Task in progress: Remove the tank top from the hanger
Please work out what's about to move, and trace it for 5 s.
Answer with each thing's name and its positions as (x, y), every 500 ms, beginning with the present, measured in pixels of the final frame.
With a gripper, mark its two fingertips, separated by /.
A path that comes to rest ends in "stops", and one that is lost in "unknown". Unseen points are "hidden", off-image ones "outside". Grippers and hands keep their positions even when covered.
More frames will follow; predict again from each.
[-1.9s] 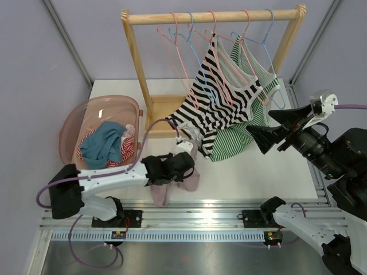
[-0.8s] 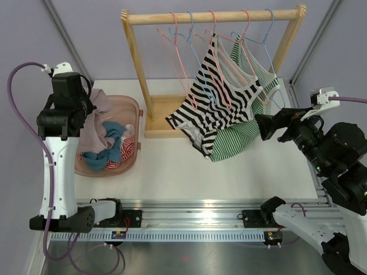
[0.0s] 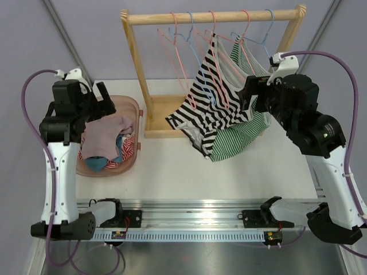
black and white striped tank top: (215, 100) (215, 100) (212, 101) (208, 100) (215, 101) (233, 121) (245, 149) (244, 153) (237, 148) (213, 150) (198, 175)
pink wire hanger: (241, 60) (241, 60) (235, 60) (230, 59) (240, 62) (260, 100) (274, 133) (273, 144) (268, 152) (251, 141) (213, 107)
robot's left gripper: (90, 112)/(113, 104) (125, 143)/(144, 143) (128, 145)/(147, 146) (128, 145)/(147, 146) (128, 144)/(147, 146) (136, 117)/(155, 123) (200, 91)/(222, 110) (220, 96)/(233, 107) (207, 94)/(207, 94) (164, 89)/(164, 89) (157, 133)/(157, 133)
robot's right gripper: (241, 93)/(266, 90) (240, 75)/(260, 72) (236, 68)/(244, 66) (234, 64)/(234, 64) (244, 67)/(244, 67) (264, 110)/(264, 110) (286, 145)/(286, 145) (281, 156)/(281, 156) (280, 161)/(280, 161) (268, 162)/(268, 162) (231, 133)/(231, 133)

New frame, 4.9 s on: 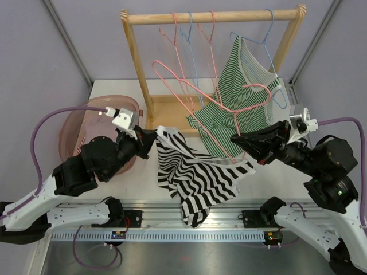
black and white striped tank top: (198, 174) (196, 184) (194, 187) (195, 188) (195, 188) (195, 188) (197, 190) (196, 192) (168, 158) (125, 122) (108, 117)
pink wire hanger: (212, 109) (221, 88) (248, 80) (249, 80) (235, 63) (229, 57) (228, 60) stops
robot's left gripper: (158, 131)/(158, 131) (163, 144)/(163, 144) (170, 158)/(170, 158) (147, 153)/(168, 161) (142, 155)/(163, 163) (166, 161)/(185, 170) (188, 178)/(205, 190) (198, 189)/(198, 189) (164, 151)/(164, 151) (101, 108)/(102, 107) (86, 114)/(107, 105)
robot's right gripper: (232, 135)/(232, 135) (230, 117)/(230, 117) (253, 95)/(253, 95) (256, 102)/(256, 102) (234, 55)/(234, 55) (222, 65)/(238, 62) (255, 90)/(283, 87) (250, 110)/(273, 102) (253, 112)/(277, 106) (260, 102)/(287, 102) (257, 90)/(285, 90)

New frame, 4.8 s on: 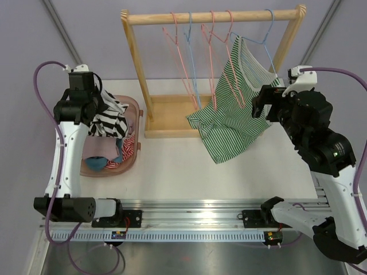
black and white striped tank top: (108, 115) (108, 120) (107, 126) stops
green and white striped tank top: (236, 107) (236, 107) (236, 107) (235, 105) (234, 103) (235, 111) (233, 135) (231, 158) (225, 172) (217, 185) (210, 179)
pink wire hanger: (228, 60) (227, 60) (227, 60) (227, 60) (227, 60) (226, 60) (224, 60) (222, 60) (225, 60) (219, 59) (223, 58)
blue wire hanger: (261, 61) (261, 61) (261, 61) (260, 60) (259, 59) (259, 75) (254, 115) (249, 156) (236, 167) (234, 163) (227, 160)
robot's left gripper: (97, 106)/(99, 106) (87, 112)/(109, 103) (107, 125)/(130, 123) (114, 128)/(137, 128) (125, 129)/(146, 131) (132, 123)/(152, 127) (133, 104)/(152, 112) (154, 115)/(173, 125) (179, 136)/(200, 149) (186, 139)/(186, 139) (151, 126)/(151, 126)
robot's right gripper: (255, 99)/(282, 99) (263, 73)/(292, 75) (260, 64)/(285, 65) (256, 66)/(258, 66) (256, 61)/(256, 61) (270, 73)/(270, 73) (275, 119)/(275, 119) (258, 164)/(258, 164) (242, 177)/(242, 177) (240, 168)/(240, 168) (238, 168)/(238, 168)

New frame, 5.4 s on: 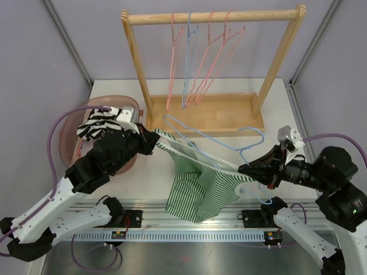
green and white striped tank top: (204, 180) (206, 191) (202, 191) (203, 192) (203, 192) (203, 192) (204, 193) (206, 195) (182, 178) (126, 133) (102, 117)
blue wire hanger: (225, 155) (246, 113) (278, 100) (260, 77) (255, 61) (251, 59) (249, 60) stops
robot's left gripper: (159, 133)/(160, 133) (193, 164)/(193, 164) (171, 158)/(181, 163) (150, 154)/(170, 162) (148, 155)/(168, 163) (164, 160)/(184, 170) (190, 176)/(207, 188) (201, 193)/(203, 195) (173, 176)/(174, 177) (112, 132)/(112, 132) (85, 110)/(86, 109)
robot's right gripper: (239, 167)/(239, 167) (245, 132)/(245, 132) (275, 117)/(275, 117) (259, 84)/(259, 84) (258, 60)/(258, 60) (246, 65)/(257, 66) (260, 83)/(286, 85) (256, 113)/(279, 107) (260, 120)/(283, 112) (259, 117)/(282, 110) (261, 113)/(285, 106)

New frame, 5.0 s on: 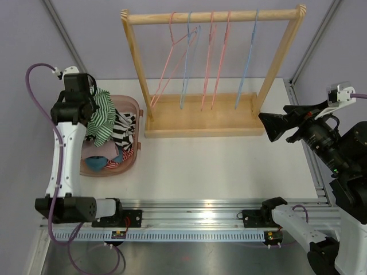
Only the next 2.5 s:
green and white striped tank top: (100, 116) (102, 118) (103, 122) stops
robot's left gripper: (86, 108)/(87, 108) (111, 127)/(112, 127) (95, 119)/(114, 110) (78, 118)/(102, 109) (79, 151)/(105, 147) (82, 162)/(108, 159)
robot's right gripper: (261, 113)/(284, 106) (245, 117)/(265, 110) (257, 123)/(280, 119) (270, 136)/(295, 136) (274, 145)/(300, 145) (273, 150)/(299, 150)

